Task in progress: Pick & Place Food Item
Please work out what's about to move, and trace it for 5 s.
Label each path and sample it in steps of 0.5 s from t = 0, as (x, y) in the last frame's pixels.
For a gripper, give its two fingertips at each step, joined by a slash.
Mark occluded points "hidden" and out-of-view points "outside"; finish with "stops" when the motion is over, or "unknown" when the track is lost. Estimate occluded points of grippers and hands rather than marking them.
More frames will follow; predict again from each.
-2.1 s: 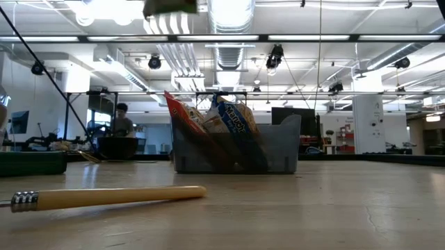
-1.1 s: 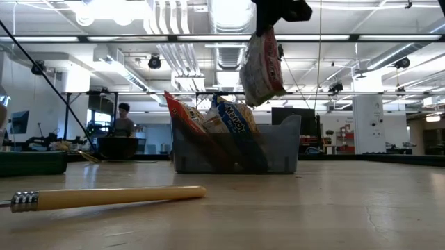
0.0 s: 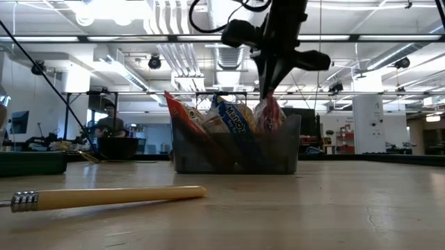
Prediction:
robot's right gripper: (264, 99)/(264, 99) (252, 105)/(253, 105) (247, 101)/(258, 106) (239, 44)/(257, 59) (253, 76)/(265, 83) (235, 121)/(248, 128) (241, 156)/(254, 161) (250, 163)/(259, 165) (258, 165)/(258, 165) (252, 144)/(252, 144) (237, 138)/(237, 138)

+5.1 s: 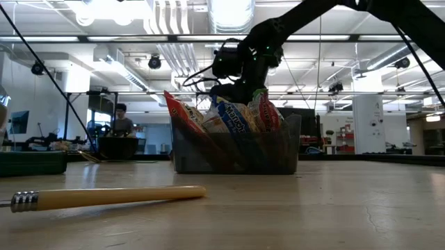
metal spoon with wooden handle: hidden hidden hidden hidden hidden (289, 62) (372, 3) hidden hidden hidden hidden
robot's right gripper: (234, 140)/(235, 141) (228, 147)/(240, 150) (234, 162)/(243, 164) (235, 155)/(235, 155) (238, 124)/(239, 125) (281, 72)/(281, 72) outside outside outside outside outside

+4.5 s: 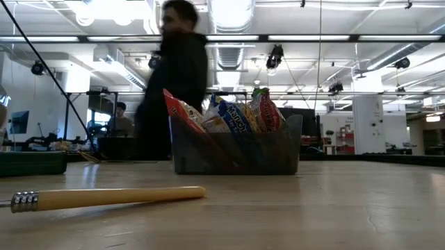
robot's left gripper: outside outside outside (182, 40)/(188, 23) (179, 66)/(187, 58) (171, 95)/(184, 89) (178, 112)/(175, 111) (185, 127)/(178, 135) (184, 147)/(177, 159) (189, 151)/(185, 162) (185, 161)/(185, 162)
robot's right gripper: outside outside outside outside outside outside/(359, 7) outside outside/(315, 11) stops

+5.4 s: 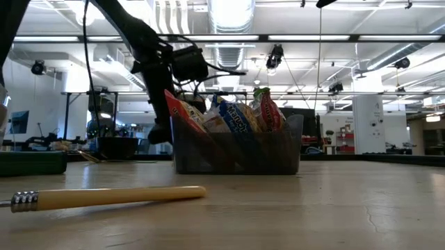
orange snack packet: hidden hidden hidden (154, 55) (93, 12) (56, 7) hidden hidden hidden hidden hidden
robot's left gripper: (183, 151)/(183, 151) (183, 120)/(183, 120) (170, 83)/(170, 83) (152, 34)/(152, 34) outside outside outside outside outside outside outside
robot's right gripper: outside/(317, 7) outside/(317, 7) outside/(314, 5) outside/(310, 1) outside outside/(287, 9) (250, 6)/(265, 33) outside/(237, 30) outside outside outside

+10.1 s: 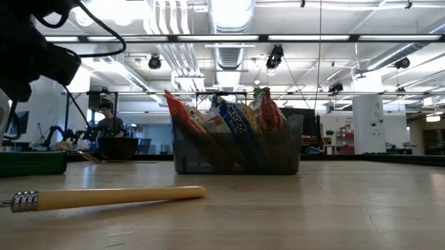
flat dark green box: (31, 164) (31, 164) (30, 164) (27, 164) (27, 158) (51, 111) (127, 7) hidden hidden hidden hidden
robot's left gripper: outside/(0, 126) (9, 140)/(15, 127) (20, 157)/(19, 160) (4, 177)/outside (2, 175)/outside (30, 134)/(22, 127) (154, 2)/outside outside outside outside outside

